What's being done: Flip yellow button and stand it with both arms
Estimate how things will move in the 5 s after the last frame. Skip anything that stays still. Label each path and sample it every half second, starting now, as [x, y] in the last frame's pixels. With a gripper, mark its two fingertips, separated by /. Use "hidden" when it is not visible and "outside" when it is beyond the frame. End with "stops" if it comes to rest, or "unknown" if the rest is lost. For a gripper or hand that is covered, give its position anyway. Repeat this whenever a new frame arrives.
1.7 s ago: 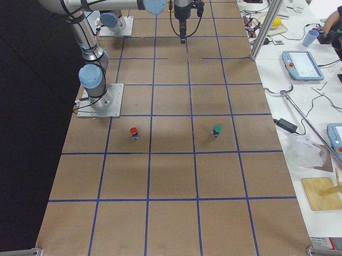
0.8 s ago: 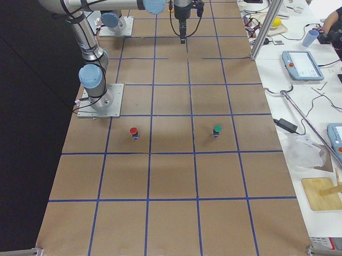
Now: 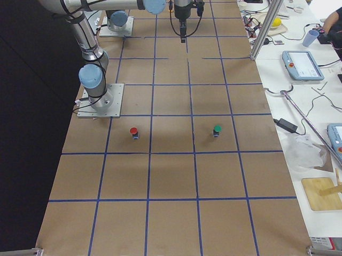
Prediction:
robot's left gripper: outside outside [172, 1]/[173, 6] [171, 5]/[172, 8] [172, 7]/[172, 9] [173, 7]/[174, 8] [177, 7]/[178, 7] [182, 8]/[183, 6] outside outside outside
robot's right gripper: [183, 32]/[183, 42] [183, 31]/[183, 42] [183, 31]/[183, 42] [183, 31]/[183, 42] [183, 31]/[183, 42] [183, 32]/[183, 42] [183, 32]/[183, 43] [186, 34]/[185, 46] [186, 34]/[180, 49] [185, 22]/[176, 38] [187, 13]/[177, 30]

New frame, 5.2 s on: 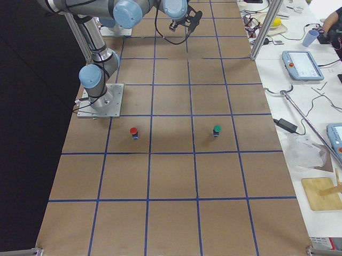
robot's right gripper: [186, 7]/[177, 24] outside/[181, 0] outside/[181, 0] outside outside outside outside outside outside outside outside

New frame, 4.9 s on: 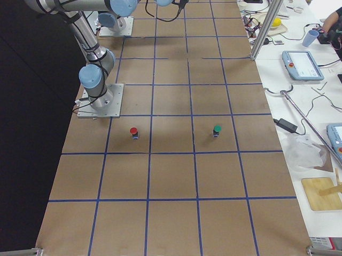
yellow push button: hidden hidden hidden hidden [172, 19] [168, 46] [166, 77] [171, 111] [176, 124] [177, 129] [176, 130]
robot's left gripper: outside outside outside [172, 2]/outside [179, 3]/outside [182, 3]/outside [183, 8]/[188, 4] [183, 4]/[186, 6] outside/[183, 0] outside outside
robot's right gripper: outside outside outside outside [175, 14]/[178, 21] [165, 41]/[171, 46] [164, 75]/[171, 76] [168, 108]/[175, 108] [174, 124]/[181, 124] [174, 127]/[181, 127] [171, 128]/[182, 128]

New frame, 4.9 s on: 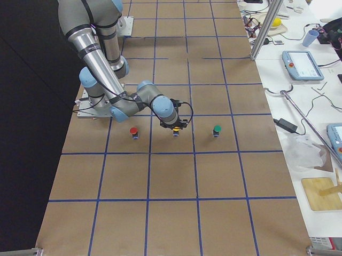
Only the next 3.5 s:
robot's right gripper: [172, 128]/[181, 128] [170, 123]/[186, 125] [174, 101]/[190, 108] [179, 64]/[190, 75] [178, 35]/[185, 46] [176, 23]/[180, 33] stops

